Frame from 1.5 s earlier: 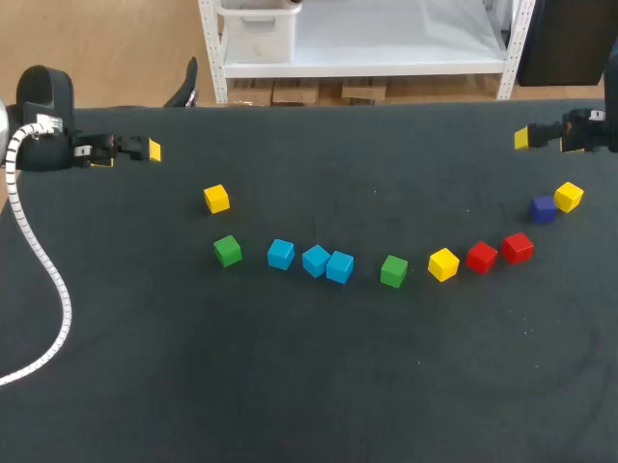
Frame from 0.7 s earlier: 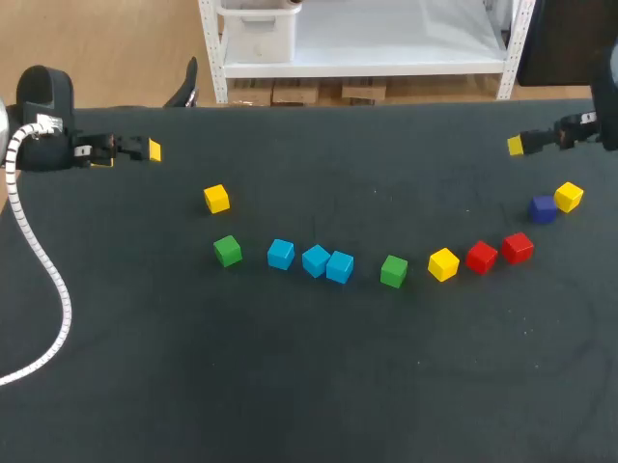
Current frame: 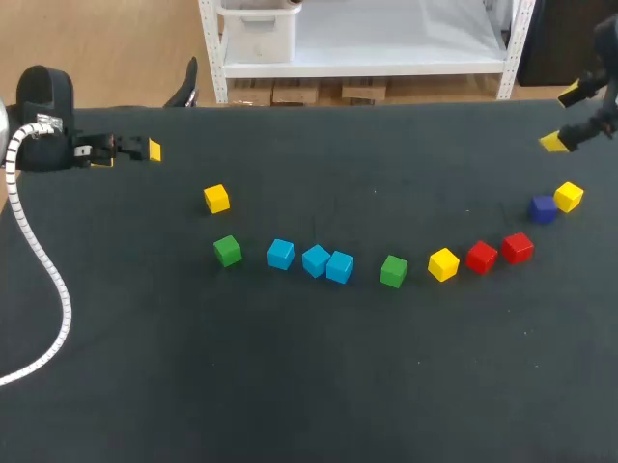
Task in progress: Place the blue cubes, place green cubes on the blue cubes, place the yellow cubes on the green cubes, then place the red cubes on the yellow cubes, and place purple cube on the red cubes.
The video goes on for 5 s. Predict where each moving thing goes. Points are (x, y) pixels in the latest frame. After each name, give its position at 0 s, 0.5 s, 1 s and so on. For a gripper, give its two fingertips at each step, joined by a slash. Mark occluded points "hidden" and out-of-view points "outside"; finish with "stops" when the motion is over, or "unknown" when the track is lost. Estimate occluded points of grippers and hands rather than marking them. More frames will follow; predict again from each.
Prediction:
robot's left gripper: (111, 160)/(155, 154) (111, 160)/(155, 154) (111, 160)/(155, 154) (111, 160)/(155, 154) (111, 160)/(155, 154) (111, 160)/(155, 154) (111, 160)/(155, 154) (111, 160)/(155, 154) (116, 161)/(159, 165) (125, 159)/(154, 189) (133, 151)/(140, 196)
robot's right gripper: (546, 144)/(562, 104) (558, 146)/(550, 98) (587, 145)/(564, 98) (597, 147)/(569, 109) (601, 143)/(566, 108) (600, 141)/(565, 106) (601, 148)/(568, 113) (616, 170)/(586, 132) (615, 174)/(589, 131) stops

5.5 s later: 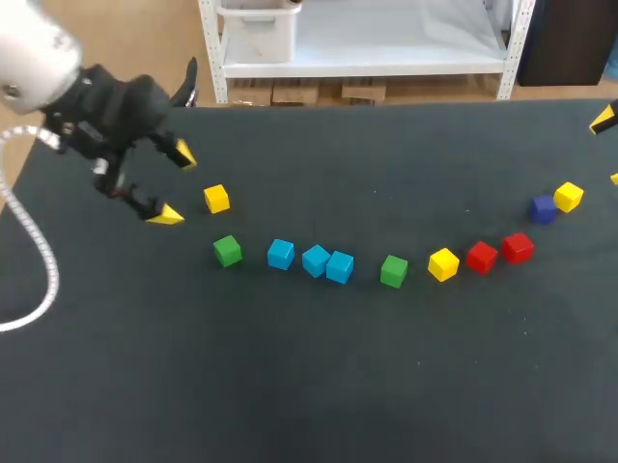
light blue cube: (316, 261) (316, 261) (316, 261) (316, 261) (316, 261) (316, 261) (316, 261) (316, 261) (317, 256) (322, 232) (329, 224)
robot's left gripper: (188, 166)/(176, 217) (261, 190)/(225, 238) (309, 215)/(265, 256) (335, 232)/(289, 266) (339, 233)/(296, 263) (335, 240)/(301, 264) (323, 246)/(299, 263) (325, 245)/(304, 261) (320, 244)/(307, 255) (317, 210)/(313, 223) (325, 218)/(328, 232)

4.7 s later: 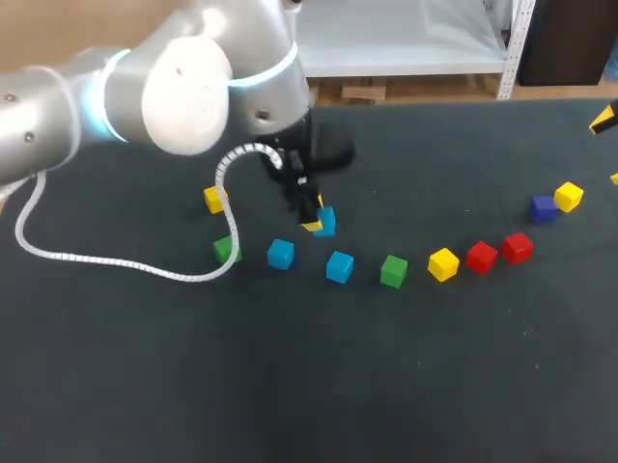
light blue cube: (323, 222) (332, 225) (341, 228) stops
robot's left gripper: (318, 213)/(316, 226) (330, 219)/(333, 233) (336, 219)/(338, 233) (337, 219)/(339, 233) (337, 219)/(338, 233) (338, 218)/(339, 233) (337, 218)/(339, 233) (336, 215)/(338, 235) (330, 199)/(336, 240) (304, 195)/(304, 238) (284, 215)/(263, 260)

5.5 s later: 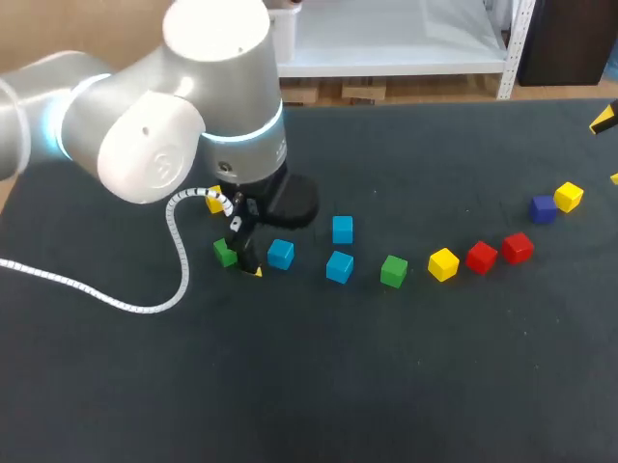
light blue cube: (281, 255) (281, 255) (281, 255) (292, 244) (303, 233) (311, 228) stops
robot's left gripper: (279, 224)/(257, 269) (284, 231)/(265, 265) (282, 236)/(271, 257) (283, 225)/(278, 241) (290, 212)/(290, 227) (305, 215)/(305, 230) stops

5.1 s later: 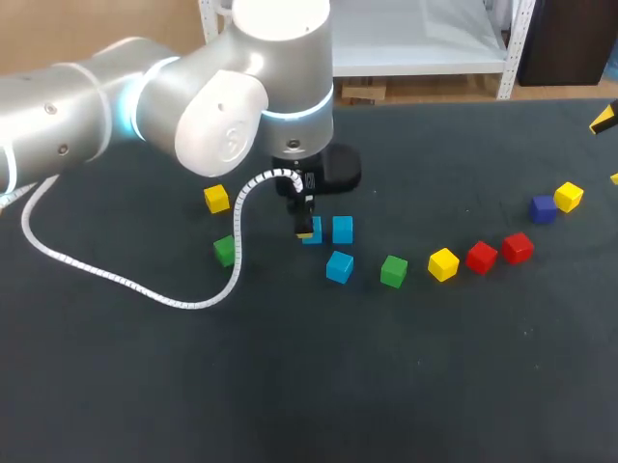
robot's left gripper: (305, 217)/(305, 232) (304, 215)/(304, 234) (302, 200)/(303, 240) (275, 189)/(272, 227) (235, 186)/(232, 222) (213, 177)/(208, 217) (206, 176)/(203, 213) stops
robot's right gripper: (612, 178)/(593, 131) (612, 178)/(593, 131) (612, 178)/(593, 131) (612, 178)/(593, 131) (612, 178)/(593, 131) (612, 178)/(593, 131) (612, 178)/(593, 131) (580, 172)/(563, 124) (469, 206)/(460, 155) (402, 247)/(398, 196) (365, 273)/(367, 224)

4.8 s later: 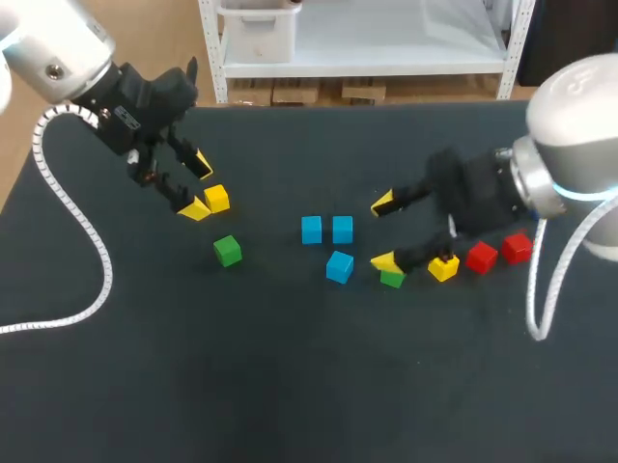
light blue cube: (340, 267) (340, 267) (340, 267) (340, 267) (340, 267) (340, 267) (339, 263) (359, 245) (387, 223) (396, 222) (390, 228)
robot's right gripper: (375, 262)/(375, 213) (350, 283)/(356, 234) (347, 288)/(357, 240) (342, 291)/(353, 247) (340, 290)/(351, 246) (339, 287)/(350, 246) (338, 272)/(342, 258) (352, 259)/(351, 243) (394, 227)/(390, 212) (399, 230)/(395, 214) (390, 237)/(387, 221)

